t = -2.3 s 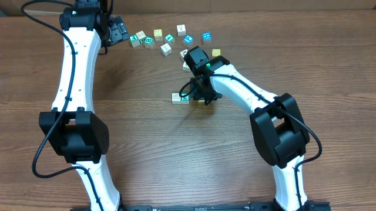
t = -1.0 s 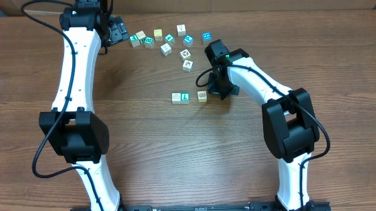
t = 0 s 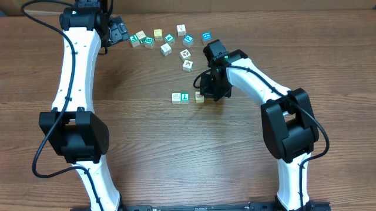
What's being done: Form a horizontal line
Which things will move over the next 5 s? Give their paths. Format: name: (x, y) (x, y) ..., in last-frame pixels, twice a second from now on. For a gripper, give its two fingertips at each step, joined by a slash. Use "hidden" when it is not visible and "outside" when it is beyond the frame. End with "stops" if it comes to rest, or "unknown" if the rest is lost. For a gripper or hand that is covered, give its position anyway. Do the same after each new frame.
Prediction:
robot's right gripper: (207, 96)/(207, 96) (203, 97)/(203, 97) (202, 97)/(202, 97) (202, 97)/(202, 97) (201, 97)/(201, 98) (201, 97)/(202, 97) (202, 96)/(205, 96) (205, 95)/(210, 95) (215, 88)/(222, 89) (213, 61)/(222, 61) (216, 61)/(220, 61)

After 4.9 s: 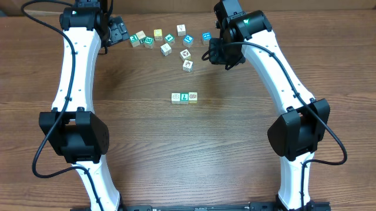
robot's right gripper: (214, 61)/(222, 61) (213, 62)/(213, 62) (197, 79)/(197, 79) (195, 86)/(195, 86) (193, 87)/(193, 87) (193, 89)/(193, 89) (193, 90)/(193, 90) (193, 90)/(193, 90) (207, 82)/(209, 82) (205, 35)/(227, 37) (211, 39)/(232, 40)

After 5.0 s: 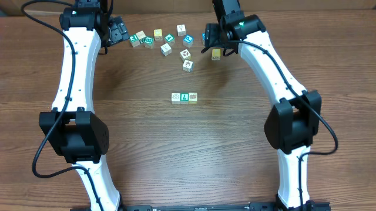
yellow-topped block: (216, 55) hidden hidden hidden hidden hidden (226, 55) (211, 91) (209, 92) (208, 94) (208, 95)
robot's right gripper: (211, 39)/(232, 40) (214, 50)/(230, 50) (214, 51)/(225, 51) (216, 54)/(224, 54) (217, 54)/(222, 54) (219, 55)/(224, 55) (224, 53)/(231, 54) (208, 89)/(215, 89) (207, 90)/(214, 90) (206, 92)/(212, 92) (204, 93)/(212, 93)

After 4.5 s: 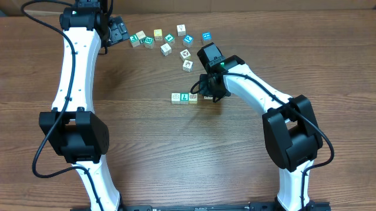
robot's right gripper: (206, 92)/(212, 92) (204, 93)/(212, 93) (204, 89)/(213, 89) (222, 87)/(222, 87) (215, 93)/(215, 93) (215, 95)/(216, 95) (217, 94)/(218, 94) (217, 94)/(217, 94) (217, 94)/(217, 94) (216, 94)/(216, 94) (212, 96)/(212, 96)

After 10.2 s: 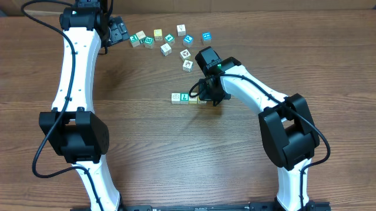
robot's right gripper: (210, 97)/(210, 97) (210, 97)/(210, 97) (210, 97)/(210, 97) (210, 97)/(210, 97) (211, 96)/(211, 96) (210, 96)/(210, 96) (209, 96)/(209, 96) (212, 91)/(212, 91) (206, 71)/(206, 71) (199, 80)/(199, 80) (203, 86)/(203, 86)

